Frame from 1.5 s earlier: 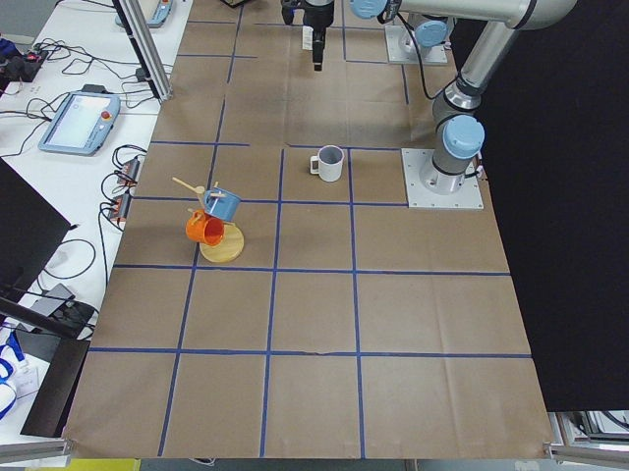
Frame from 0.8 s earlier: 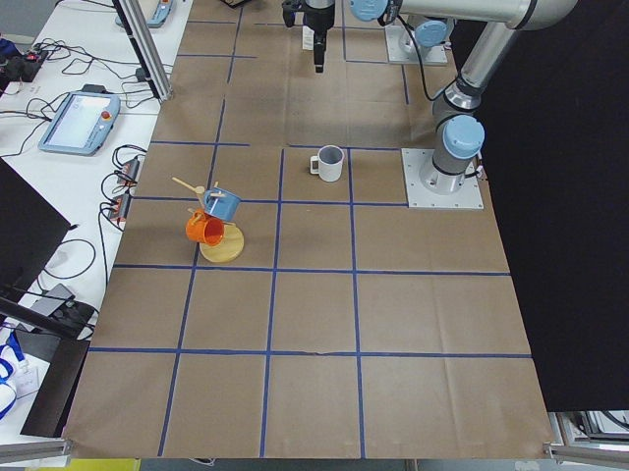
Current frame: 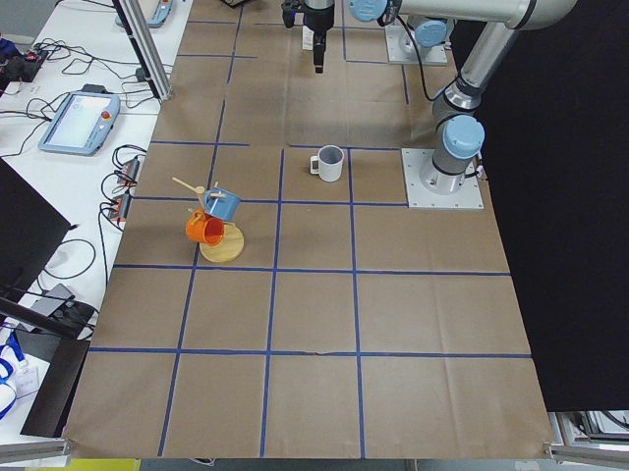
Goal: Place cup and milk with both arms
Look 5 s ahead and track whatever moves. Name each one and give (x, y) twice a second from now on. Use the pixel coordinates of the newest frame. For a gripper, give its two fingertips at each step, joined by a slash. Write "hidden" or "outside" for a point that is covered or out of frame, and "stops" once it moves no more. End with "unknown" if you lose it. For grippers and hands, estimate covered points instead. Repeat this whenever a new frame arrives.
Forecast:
white mug: (329, 164) (329, 164) (329, 164) (329, 164) (329, 164) (329, 164) (329, 164) (329, 164) (329, 164) (327, 163) (315, 158)
robot's left gripper: (319, 72)/(321, 52) (318, 73)/(319, 54) (320, 89)/(320, 72) (328, 113)/(326, 94) (333, 144)/(331, 124) (334, 158)/(331, 137) (329, 165)/(329, 144) (328, 171)/(328, 151) (330, 174)/(329, 153) (336, 176)/(335, 160) (332, 169)/(332, 168)

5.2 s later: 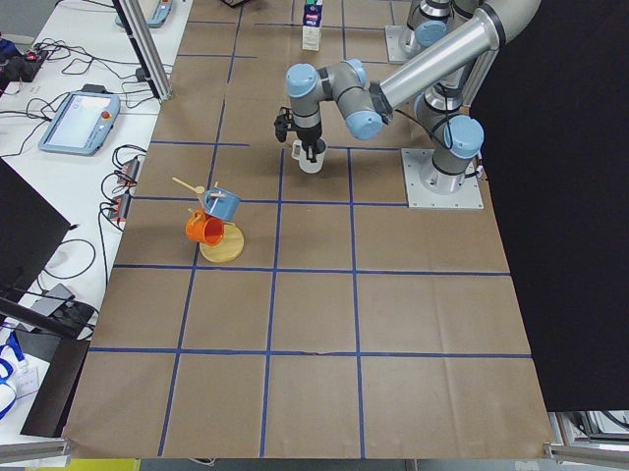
white mug: (310, 156) (280, 128) (251, 101) (246, 97) (249, 98) stops
robot's left gripper: (314, 160)/(314, 159) (269, 122)/(269, 121) (249, 99)/(249, 98) (250, 98)/(250, 97) (254, 101)/(254, 101) (257, 101)/(257, 100) (259, 102)/(259, 101) (263, 108)/(258, 94) (263, 100)/(258, 83) (270, 93)/(266, 75) (288, 89)/(287, 71)

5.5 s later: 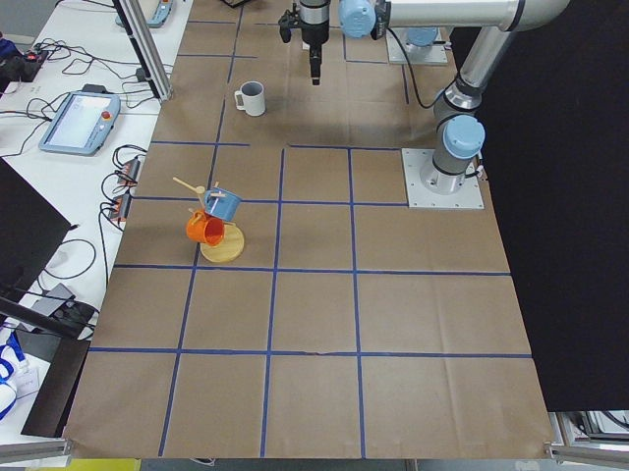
blue and white milk carton: (312, 26) (312, 26) (312, 26) (310, 24) (303, 18) (296, 12) (288, 10) (276, 26) (264, 45) (260, 57) (256, 69)
robot's left gripper: (317, 84)/(317, 65) (334, 83)/(332, 63) (338, 81)/(335, 60) (337, 82)/(335, 62) (337, 82)/(334, 61) (337, 81)/(334, 60) (338, 83)/(335, 62) (339, 88)/(335, 67) stops
robot's right gripper: outside outside (313, 11)/outside (310, 11)/outside (303, 10)/(302, 1) outside outside (274, 10)/(274, 2) (258, 39)/(260, 30) (251, 52)/(254, 43) (252, 62)/(255, 52)

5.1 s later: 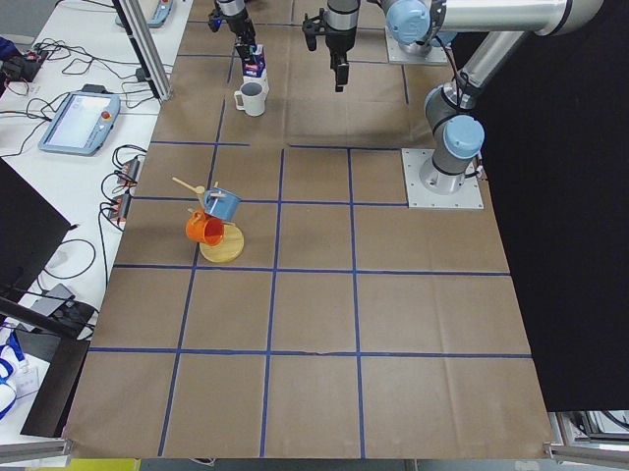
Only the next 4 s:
robot's right gripper: (252, 62)/(255, 51) (249, 54)/(253, 38) (261, 18)/(261, 2) outside outside stops

